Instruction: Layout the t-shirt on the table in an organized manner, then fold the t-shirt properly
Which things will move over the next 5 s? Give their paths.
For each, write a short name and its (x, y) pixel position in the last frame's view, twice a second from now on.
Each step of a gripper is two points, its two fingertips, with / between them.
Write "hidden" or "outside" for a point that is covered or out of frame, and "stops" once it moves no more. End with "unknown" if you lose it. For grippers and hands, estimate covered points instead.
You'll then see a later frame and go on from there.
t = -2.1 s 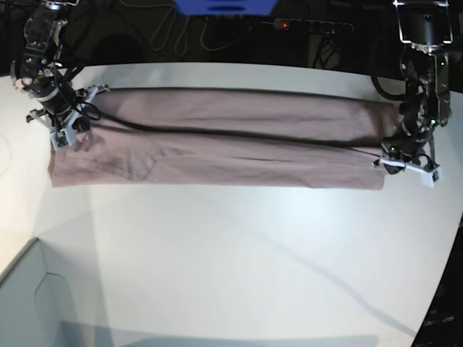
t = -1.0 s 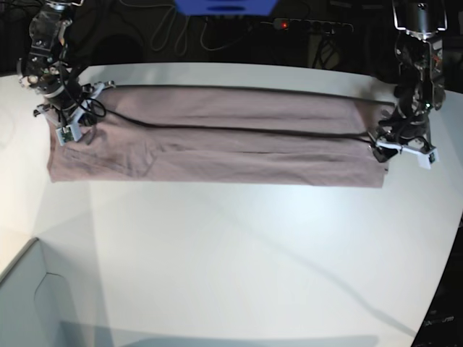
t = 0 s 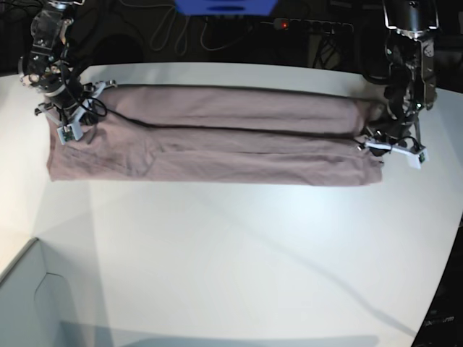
mauve t-shirt: (216, 136) (205, 136) (188, 135) (173, 135) (168, 135) (164, 135) stops
robot's left gripper: (378, 150)/(376, 151) (347, 160)/(345, 161) (255, 161)/(253, 161) (210, 159)/(207, 159) (189, 157)/(187, 157) (177, 155)/(175, 154) (181, 150)/(179, 149) (190, 153)/(168, 148) (224, 160)/(200, 153) (184, 122)/(164, 109) (227, 151)/(204, 139)
robot's right gripper: (95, 121)/(94, 122) (96, 121)/(95, 121) (98, 121)/(97, 122) (98, 121)/(97, 122) (98, 122)/(97, 122) (98, 122)/(97, 123) (98, 122)/(97, 123) (98, 122)/(97, 123) (98, 122)/(97, 123) (98, 123)/(97, 123) (90, 126)/(69, 131)

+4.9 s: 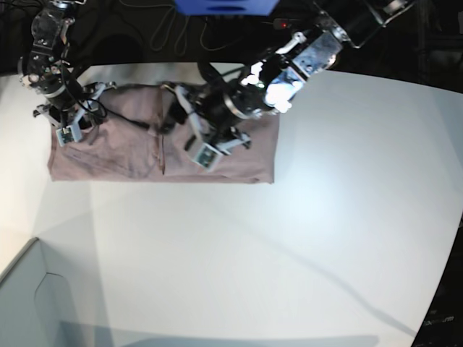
mauve t-shirt: (164, 134) (164, 134) (167, 135) (177, 135) (180, 131) (205, 133) (230, 135) (244, 134) (252, 133) stops
robot's left gripper: (191, 145)/(169, 130) (324, 161)/(301, 159) (329, 161)/(306, 160) (329, 162)/(306, 160) (331, 148)/(309, 147) (332, 143)/(310, 142) (349, 139)/(328, 140) (335, 134)/(314, 136) (340, 132)/(319, 134) (365, 124)/(345, 128) (400, 121)/(381, 128)
robot's right gripper: (99, 122)/(85, 126) (78, 141)/(55, 142) (78, 138)/(56, 138) (94, 141)/(91, 142) (85, 150)/(82, 151) (130, 149)/(126, 151) (231, 149)/(228, 153) (270, 134)/(268, 137) (295, 140)/(294, 143) (298, 135)/(288, 159) (241, 148)/(233, 160)

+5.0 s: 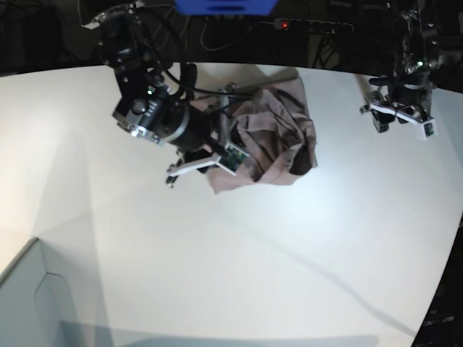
robot's left gripper: (400, 121)/(381, 128) (409, 123)/(393, 133) (422, 115)/(408, 126) (423, 103)/(408, 114) (421, 98)/(406, 109) (400, 125)/(385, 137) (345, 162)/(322, 175) (374, 177)/(352, 191) (435, 144)/(418, 163) stops
robot's right gripper: (241, 148)/(233, 160) (255, 105)/(255, 106) (271, 107)/(271, 109) (285, 168)/(285, 169) (311, 165)/(311, 166) (204, 136)/(203, 137) (205, 115)/(204, 116) (248, 98)/(247, 99) (253, 90)/(236, 112) (260, 88)/(242, 109) (257, 91)/(246, 105)

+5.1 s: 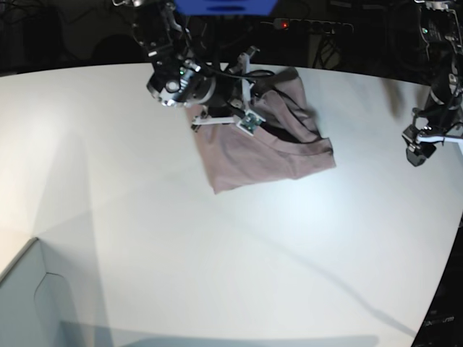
mauve t-shirt: (256, 131) (258, 128) (263, 124) (263, 124) (266, 126) (266, 126) (233, 139) (190, 149) (169, 131) (170, 134) (170, 135)
robot's left gripper: (432, 143)/(415, 161) (433, 143)/(416, 161) (431, 136)/(414, 155) (393, 129)/(371, 152) (336, 120)/(311, 139) (305, 125)/(296, 132) (272, 160)/(267, 160) (203, 189)/(199, 185) (174, 171)/(172, 165) (170, 173)/(168, 167) (173, 194)/(166, 169)
robot's right gripper: (255, 95)/(247, 104) (271, 87)/(270, 89) (301, 66)/(300, 68) (293, 61)/(280, 88) (232, 92)/(213, 115) (229, 93)/(210, 116) (168, 117)/(145, 134) (95, 112)/(70, 120) (89, 105)/(64, 110) stops

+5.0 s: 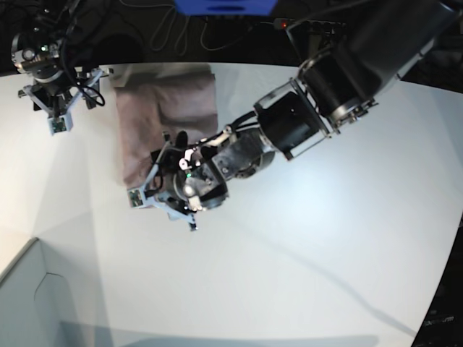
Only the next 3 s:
robot's left gripper: (173, 194)/(166, 169) (173, 204)/(165, 180) (178, 248)/(163, 226) (294, 243)/(271, 231) (381, 147)/(372, 145) (365, 58)/(365, 58) (328, 4)/(328, 4)
robot's right gripper: (92, 105)/(67, 109) (97, 98)/(72, 102) (98, 107)/(73, 111) (118, 124)/(92, 132) (121, 99)/(118, 100) (133, 31)/(132, 31) outside

